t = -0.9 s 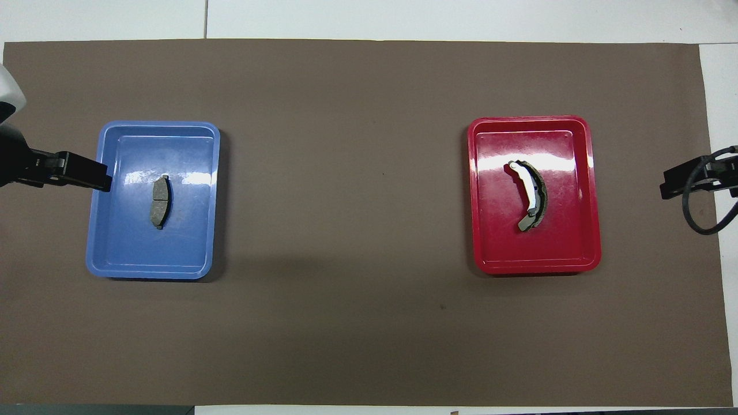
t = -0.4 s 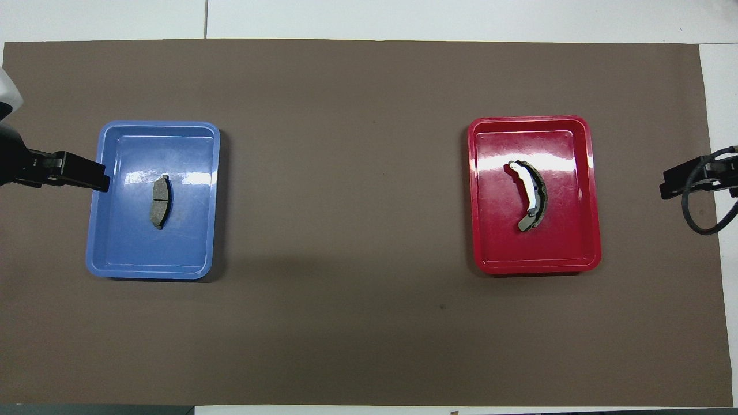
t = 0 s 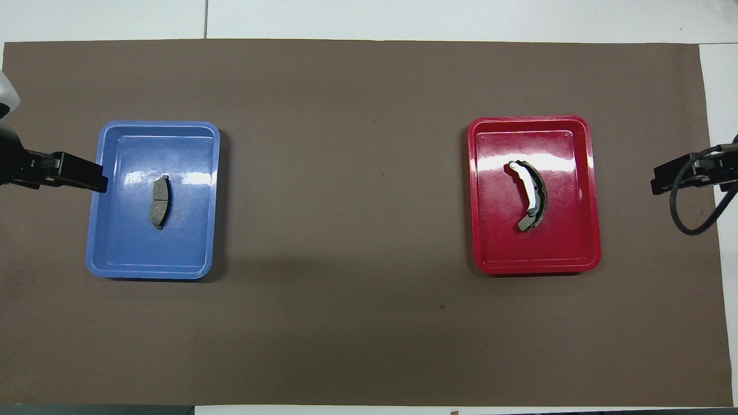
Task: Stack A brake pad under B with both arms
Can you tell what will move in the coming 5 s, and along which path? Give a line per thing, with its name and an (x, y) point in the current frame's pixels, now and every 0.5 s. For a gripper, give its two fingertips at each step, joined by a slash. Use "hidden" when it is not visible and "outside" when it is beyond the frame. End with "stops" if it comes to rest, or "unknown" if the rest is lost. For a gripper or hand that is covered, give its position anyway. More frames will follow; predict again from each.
small grey brake pad: (160, 202) (160, 202) (160, 202) (160, 202) (157, 202) (157, 202) (166, 178) (257, 185) hidden hidden hidden
curved brake shoe: (529, 195) (529, 195) (529, 195) (529, 195) (529, 195) (529, 195) (529, 195) (529, 195) (537, 188) (550, 180) (556, 178)
robot's left gripper: (99, 184)/(35, 181) (120, 182)/(67, 177) (168, 192)/(125, 188) (176, 201)/(136, 198) (168, 201)/(144, 199) (164, 201)/(147, 200) (169, 176)/(151, 176) (263, 173)/(244, 175) (351, 193)/(333, 194) (367, 203)/(350, 203) (368, 205)/(351, 205)
robot's right gripper: (722, 184)/(658, 187) (650, 183)/(596, 186) (598, 183)/(550, 185) (573, 192)/(529, 194) (552, 193)/(513, 195) (546, 195)/(514, 197) (547, 194)/(521, 196) (542, 195)/(525, 197) (548, 190)/(529, 192) (567, 179)/(547, 181) (570, 177)/(550, 179)

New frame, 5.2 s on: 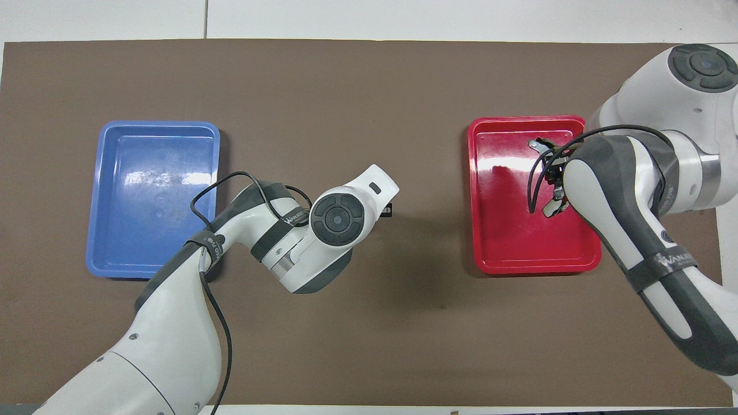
curved brake shoe: (556, 178) (556, 178) (505, 183) (432, 191) (395, 198) (373, 203) (363, 208) stops
robot's left gripper: (369, 205)/(350, 205) (368, 197)/(327, 198) (312, 180)/(263, 183) (180, 192)/(118, 189) (84, 201)/(15, 199) (89, 206)/(23, 201) stops
robot's right gripper: (570, 176)/(550, 179) (570, 177)/(549, 179) (541, 179)/(520, 180) (452, 192)/(431, 192) (394, 202)/(375, 201) (381, 207)/(363, 206) (377, 211)/(359, 210) (375, 213)/(358, 212) (378, 213)/(357, 212) (411, 188)/(368, 185) (544, 163)/(493, 166)

